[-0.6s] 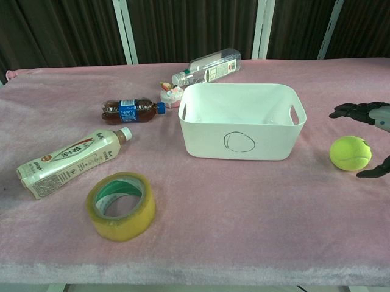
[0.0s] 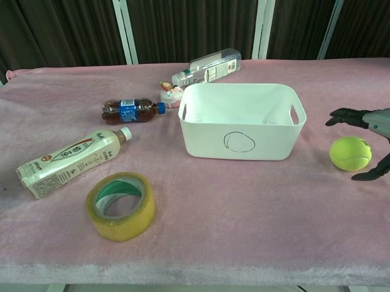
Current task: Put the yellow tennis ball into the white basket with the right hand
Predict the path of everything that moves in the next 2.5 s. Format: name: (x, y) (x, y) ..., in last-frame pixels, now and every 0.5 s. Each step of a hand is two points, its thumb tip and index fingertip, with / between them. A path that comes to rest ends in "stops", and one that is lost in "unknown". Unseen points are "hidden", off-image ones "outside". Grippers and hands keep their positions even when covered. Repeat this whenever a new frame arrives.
yellow tennis ball: (350, 153) (353, 152) (340, 115) (277, 80) (235, 115) (217, 123)
right robot hand: (353, 178)/(327, 124) (339, 167)/(330, 146) (318, 130)/(316, 110) (257, 95)/(256, 76) (276, 105)/(268, 34) outside

